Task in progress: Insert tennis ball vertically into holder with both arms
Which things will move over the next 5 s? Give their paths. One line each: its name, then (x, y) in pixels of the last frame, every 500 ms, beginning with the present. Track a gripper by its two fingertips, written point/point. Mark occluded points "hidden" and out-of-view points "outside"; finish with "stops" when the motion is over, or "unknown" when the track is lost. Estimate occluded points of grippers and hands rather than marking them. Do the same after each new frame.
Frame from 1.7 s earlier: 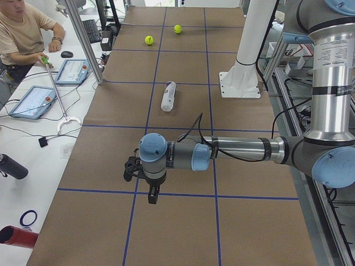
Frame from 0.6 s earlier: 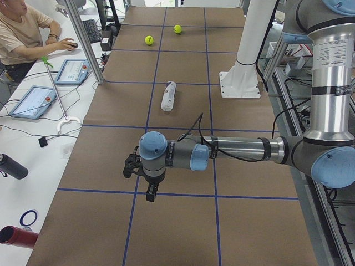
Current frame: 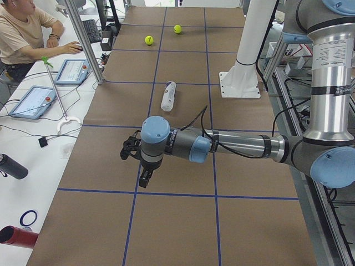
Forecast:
robot's left gripper: (146, 185)/(154, 166) (135, 173)/(147, 156) (123, 151)/(136, 136) (125, 138)/(139, 126) (133, 115)/(148, 106) (145, 92)/(159, 87) (157, 81)/(170, 76) (160, 76)/(173, 74) (161, 80)/(173, 81) (165, 83)/(177, 84) (165, 86)/(177, 86)

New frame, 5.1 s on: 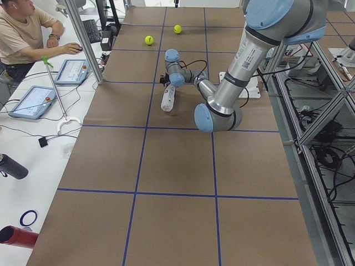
clear tennis ball can: (169, 96) (169, 96) (169, 96) (169, 96) (169, 96) (169, 96) (169, 96) (168, 94) (167, 85) (168, 73) (170, 65)
robot's left gripper: (165, 86)/(177, 87) (167, 88)/(179, 89) (166, 87)/(178, 88) (166, 87)/(178, 88) (166, 87)/(177, 88) (166, 87)/(178, 88) (165, 88)/(177, 88) (165, 87)/(175, 88) (165, 77)/(175, 78) (166, 58)/(176, 58) (169, 40)/(180, 40)

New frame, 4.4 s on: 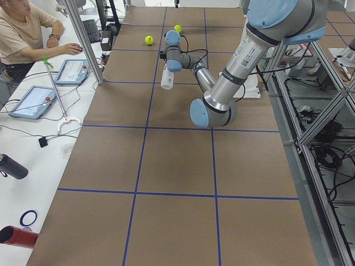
clear tennis ball can: (168, 74) (169, 67) (171, 60) (172, 52) (172, 58) (172, 65) (173, 66) (174, 68) stops
robot's left gripper: (166, 62)/(176, 62) (169, 42)/(180, 42) (168, 34)/(179, 34) (166, 37)/(177, 34) (163, 49)/(173, 44) (162, 56)/(171, 51) (164, 59)/(173, 54) (166, 60)/(176, 54) stops

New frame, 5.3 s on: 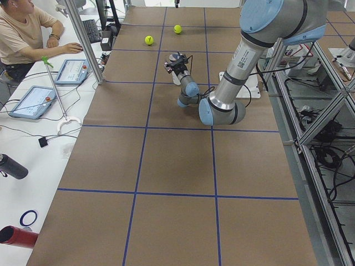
robot's left gripper: (166, 60)/(178, 53) (166, 59)/(178, 53) (166, 55)/(178, 49) (163, 56)/(176, 52) (163, 61)/(177, 59) (171, 66)/(184, 65) (173, 66)/(186, 65) (172, 63)/(185, 62) (173, 63)/(186, 62) (175, 62)/(187, 61) (175, 61)/(186, 61)

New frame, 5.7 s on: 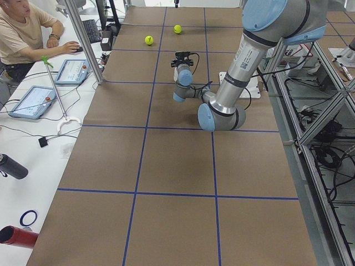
yellow tennis ball: (177, 29) (177, 29) (177, 29) (177, 29) (177, 29) (177, 29) (177, 29) (175, 28) (173, 27) stops
robot's right gripper: (177, 10)/(176, 6) (177, 10)/(175, 6) (174, 14)/(174, 10) (174, 22)/(174, 18) (175, 27)/(176, 22) (176, 30)/(176, 25) (177, 33)/(177, 27) (177, 33)/(177, 29) (175, 32)/(174, 29) (169, 26)/(170, 25) (167, 21)/(169, 23)

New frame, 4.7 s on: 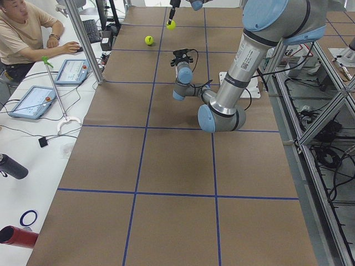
yellow tennis ball: (171, 25) (173, 29) (176, 35) (179, 43) (179, 43) (179, 44) (180, 45) (181, 46) (181, 47) hidden hidden
robot's right gripper: (167, 22)/(168, 23) (168, 25)/(171, 27) (174, 38)/(177, 38) (176, 44)/(179, 43) (176, 45)/(179, 44) (176, 45)/(179, 44) (177, 46)/(180, 45) (178, 47)/(181, 46) (178, 48)/(182, 46) (178, 47)/(182, 45) (172, 41)/(176, 38)

